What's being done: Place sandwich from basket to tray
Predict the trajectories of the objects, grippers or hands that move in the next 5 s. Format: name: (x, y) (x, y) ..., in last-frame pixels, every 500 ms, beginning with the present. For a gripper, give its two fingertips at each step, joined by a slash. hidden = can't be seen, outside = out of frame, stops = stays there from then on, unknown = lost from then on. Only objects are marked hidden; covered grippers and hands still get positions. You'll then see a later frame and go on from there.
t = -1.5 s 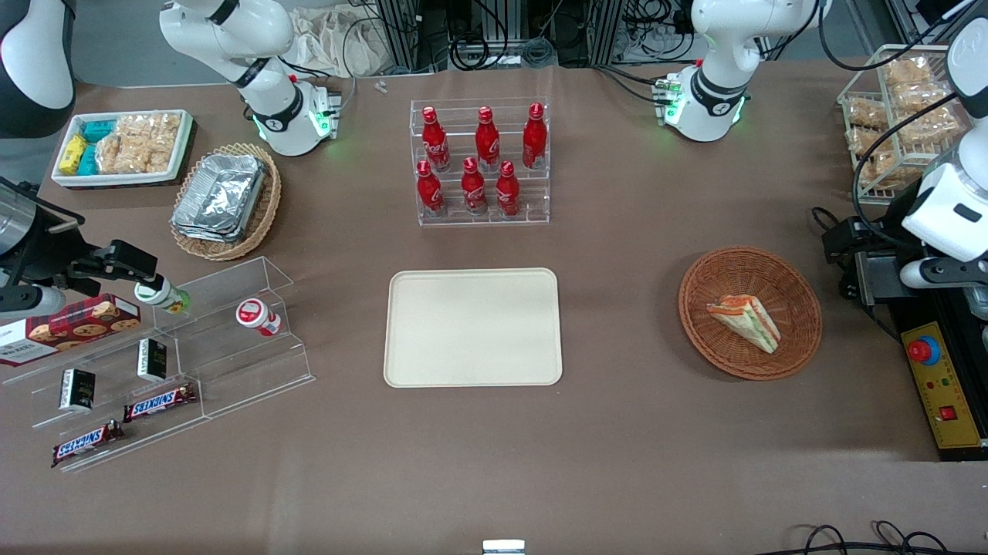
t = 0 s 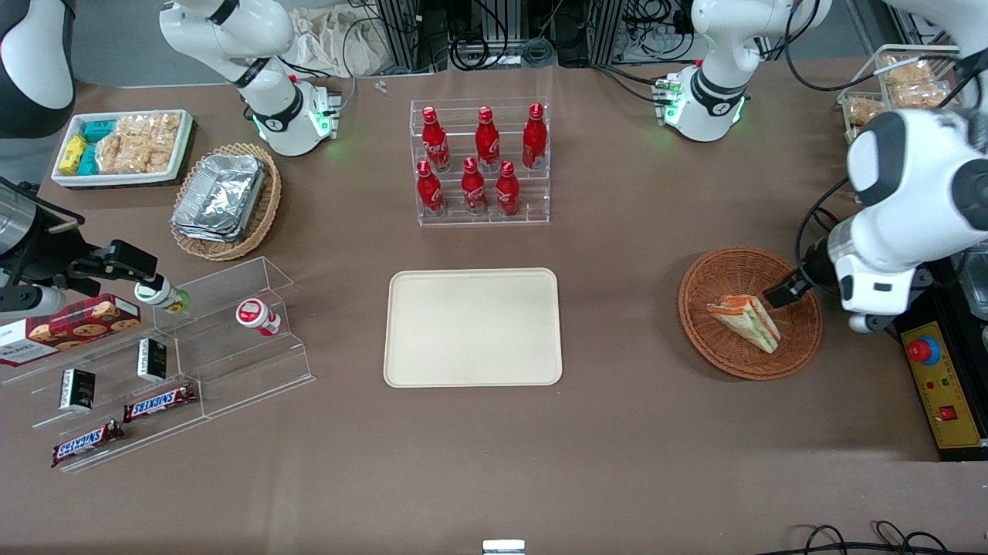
wrapped triangular sandwich: (747, 321) (747, 321) (747, 321) (747, 321) (747, 321) (750, 319) (764, 305) (795, 264) (730, 261) (654, 284) (578, 307)
gripper: (771, 298)/(806, 267) (748, 311)/(779, 280) (740, 324)/(768, 294) (734, 324)/(761, 296) (730, 328)/(756, 301) (737, 322)/(746, 313) (757, 304)/(763, 298) (787, 259)/(795, 254) (697, 245)/(705, 242) (590, 277)/(599, 277) (541, 300)/(548, 300)

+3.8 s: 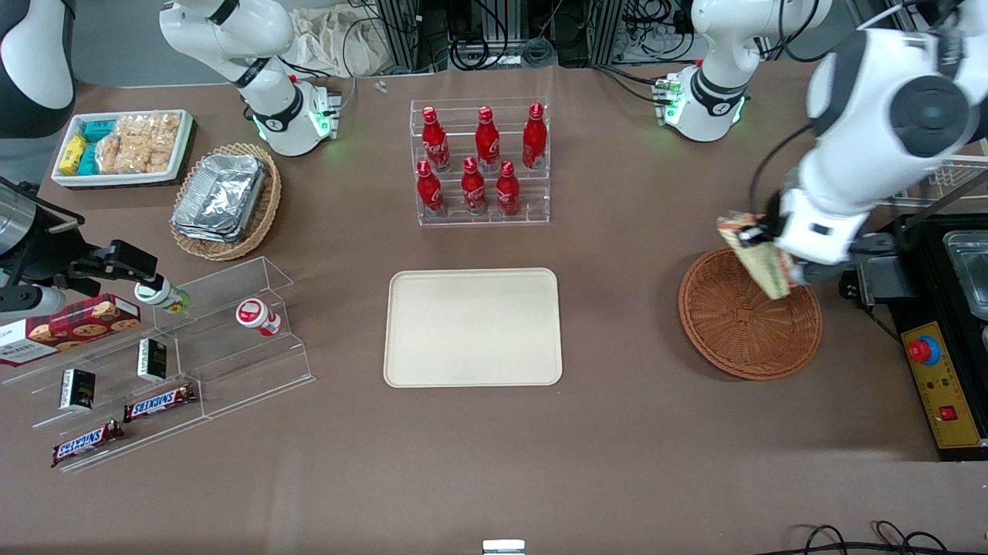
wrapped triangular sandwich: (758, 253) (682, 276) (607, 299) (531, 322) stops
gripper: (747, 246)/(756, 242) (624, 261)/(632, 260) (549, 294)/(557, 295) (526, 304)/(533, 305) (524, 310)/(531, 311) (512, 314)/(543, 317) (558, 334)/(605, 330) (653, 330)/(706, 317) (717, 306)/(770, 288) (783, 297)/(837, 279) (828, 286)/(885, 273)

